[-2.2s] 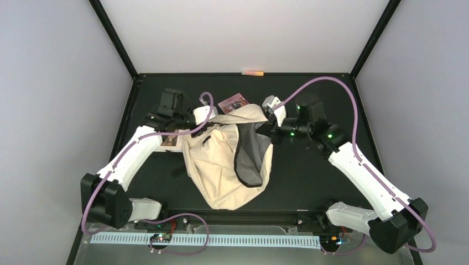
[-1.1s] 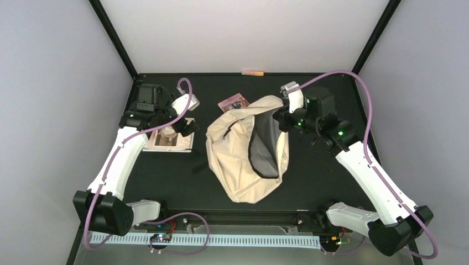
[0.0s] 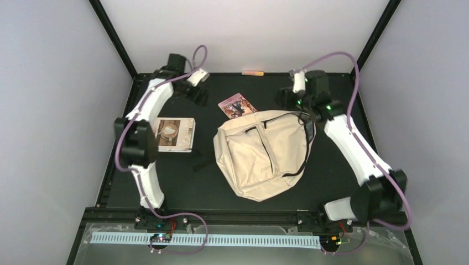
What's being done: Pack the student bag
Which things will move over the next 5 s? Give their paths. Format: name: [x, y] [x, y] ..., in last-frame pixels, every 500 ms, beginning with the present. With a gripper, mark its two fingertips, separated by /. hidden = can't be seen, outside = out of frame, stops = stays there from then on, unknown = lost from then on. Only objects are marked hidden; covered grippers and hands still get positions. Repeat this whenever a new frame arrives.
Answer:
cream fabric backpack: [262, 154] [262, 154] [262, 154] [258, 157] [255, 160] [255, 160] [255, 160] [255, 160] [256, 160] [256, 161] [251, 165]
pink paperback book: [237, 108] [237, 108] [237, 109] [230, 112] [222, 114] [228, 67] [290, 101] [302, 116] [306, 120] [307, 120] [302, 120]
left gripper: [200, 105]/[208, 97] [209, 109]/[218, 103] [211, 116]/[221, 110] [205, 116]/[215, 111] [199, 116]/[208, 111] [196, 94]/[203, 88] [248, 134]/[260, 133] [260, 134]/[270, 134] [264, 137]/[275, 135] [265, 140]/[276, 137] [254, 140]/[263, 138]
right gripper: [276, 97]/[279, 106] [246, 89]/[248, 98] [238, 99]/[242, 107] [229, 105]/[233, 111] [220, 111]/[224, 115] [226, 59]/[229, 63] [288, 94]/[290, 97] [300, 111]/[301, 115] [303, 115]/[304, 120] [303, 116]/[305, 120] [299, 114]/[301, 118]

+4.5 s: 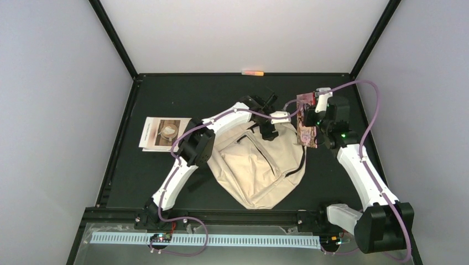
cream fabric backpack: [256, 161] [252, 165] [247, 169] [245, 169] [244, 169] [240, 172] [240, 171] [238, 173] [235, 175] [235, 175] [239, 168]
pink paperback book: [307, 120] [302, 120] [298, 119] [278, 111] [264, 111] [258, 128] [258, 136] [253, 142] [250, 144] [253, 149] hidden
left gripper: [266, 140]/[277, 137] [255, 140]/[264, 138] [244, 141]/[250, 139] [234, 139]/[240, 137] [232, 135]/[237, 134] [226, 139]/[232, 138] [221, 147]/[227, 145] [215, 159]/[221, 158] [215, 160]/[220, 159] [218, 150]/[224, 150] [228, 131]/[234, 130]
right gripper: [303, 116]/[305, 120] [299, 114]/[301, 119] [295, 113]/[297, 117] [277, 109]/[280, 113] [268, 117]/[270, 121] [267, 128]/[271, 133] [270, 111]/[276, 118] [261, 107]/[269, 110] [253, 121]/[261, 120] [254, 133]/[260, 133] [266, 138]/[270, 141]

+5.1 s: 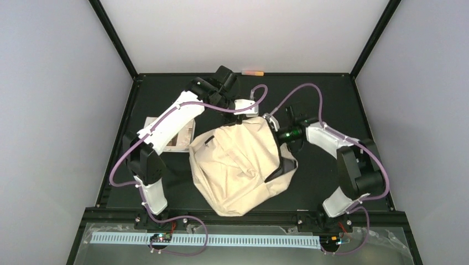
white book with coffee cup cover: [168, 135] [168, 135] [168, 135] [168, 135] [168, 135] [168, 135] [166, 134] [161, 131] [165, 138] [168, 146] [170, 149]
left gripper: [231, 124]/[237, 124] [235, 124]/[242, 124] [235, 124]/[247, 123] [195, 105]/[206, 98] [142, 125]/[150, 120] [147, 135]/[153, 134] [152, 140]/[158, 139] [150, 139]/[156, 139] [144, 129]/[155, 123] [157, 140]/[172, 139] [166, 147]/[178, 151]
right gripper: [270, 139]/[273, 143] [275, 143]/[278, 148] [287, 131]/[290, 142] [297, 116]/[300, 129] [196, 121]/[198, 130] [182, 131]/[181, 139] [185, 132]/[182, 139] [182, 130]/[180, 135] [185, 127]/[184, 132] [195, 138]/[194, 143] [198, 142]/[197, 147]

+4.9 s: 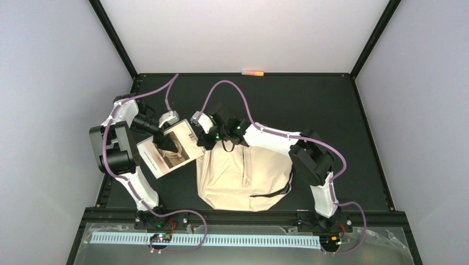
cream fabric backpack: [244, 167] [244, 167] [244, 167] [244, 167] [244, 167] [244, 167] [244, 167] [243, 166] [209, 153] [194, 148] [193, 148]
white book with coffee cup cover: [170, 149] [171, 150] [172, 146] [176, 146] [184, 147] [219, 138] [277, 128] [287, 138] [283, 138] [268, 137] [282, 142]
left gripper: [166, 148]/[178, 152] [167, 141]/[178, 144] [170, 142]/[180, 141] [175, 143]/[186, 143] [182, 147]/[193, 147] [183, 141]/[201, 135] [199, 153]/[210, 150] [202, 156]/[210, 152] [171, 138]/[178, 136] [162, 120]/[173, 116] [231, 153]/[242, 147]
right gripper: [198, 141]/[197, 146] [199, 143]/[199, 149] [197, 137]/[199, 141] [199, 142]/[202, 146] [203, 150]/[206, 153] [233, 143]/[236, 146] [283, 137]/[286, 140] [292, 145]/[295, 149] [289, 145]/[292, 149] [276, 141]/[279, 144] [286, 145]/[289, 149]

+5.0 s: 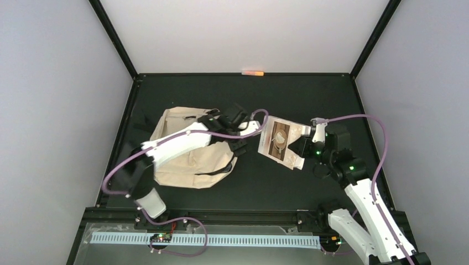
white book with coffee cup cover: [283, 142] [284, 142] [280, 142] [263, 139] [234, 139] [206, 140] [188, 142] [192, 144] [194, 146] [196, 148] hidden
left gripper: [236, 155]/[247, 149] [235, 146]/[242, 144] [223, 138]/[228, 135] [211, 130]/[216, 127] [205, 129]/[210, 127] [203, 131]/[208, 128] [201, 128]/[206, 125] [196, 126]/[201, 123] [192, 134]/[197, 131] [189, 151]/[196, 148] [200, 189]/[215, 188]
right gripper: [287, 146]/[290, 149] [288, 146]/[291, 149] [285, 146]/[288, 149] [271, 142]/[274, 146] [245, 141]/[248, 144] [220, 139]/[223, 143] [211, 140]/[214, 147] [224, 146]/[230, 156] [231, 146]/[237, 155] [236, 146]/[240, 152] [244, 148]/[247, 152]

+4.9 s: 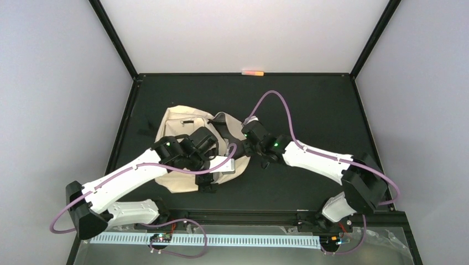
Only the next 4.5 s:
cream fabric backpack: [201, 149] [201, 149] [203, 150] [204, 149] [207, 150] [209, 150] [216, 157] [218, 162] [217, 165] [216, 168]
left gripper: [201, 191]/[215, 192] [195, 172]/[209, 164] [189, 142]/[202, 134] [193, 123]/[204, 120] [195, 122]/[203, 121] [187, 127]/[193, 126] [189, 145]/[194, 143] [188, 158]/[194, 156] [185, 165]/[191, 164] [183, 171]/[192, 169]
right gripper: [244, 148]/[247, 152] [245, 147]/[248, 152] [248, 148]/[251, 153] [251, 142]/[254, 147] [256, 134]/[258, 140] [255, 133]/[259, 139] [247, 140]/[261, 149] [230, 146]/[247, 154] [227, 145]/[238, 149] [228, 142]/[233, 144]

